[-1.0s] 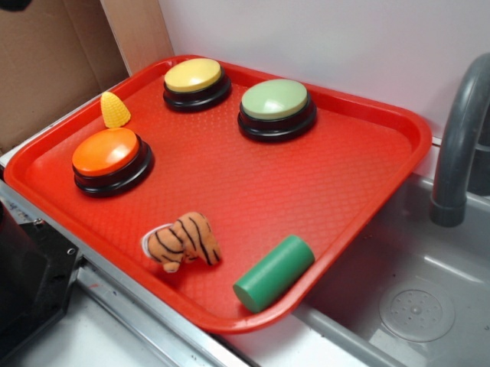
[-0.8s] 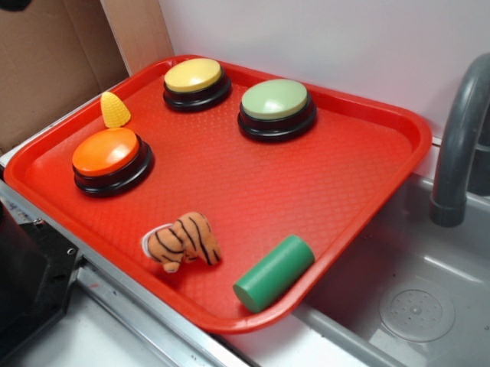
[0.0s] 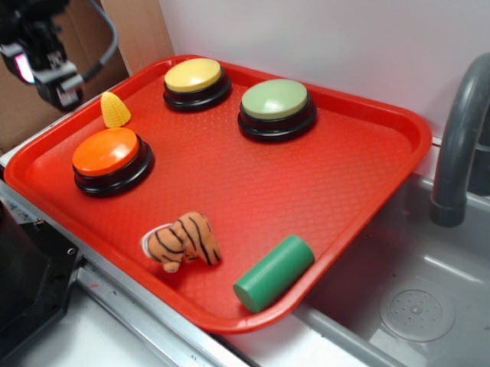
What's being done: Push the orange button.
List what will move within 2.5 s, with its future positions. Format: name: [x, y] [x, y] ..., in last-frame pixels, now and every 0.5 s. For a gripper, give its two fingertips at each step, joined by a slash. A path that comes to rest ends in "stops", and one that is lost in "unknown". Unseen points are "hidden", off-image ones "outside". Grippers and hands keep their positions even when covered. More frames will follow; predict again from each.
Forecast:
robot's right gripper: [42, 87]/[73, 110] [105, 132]/[134, 158] [75, 117]/[111, 146] [30, 71]/[64, 96] [14, 65]/[50, 84] outside/[30, 58]

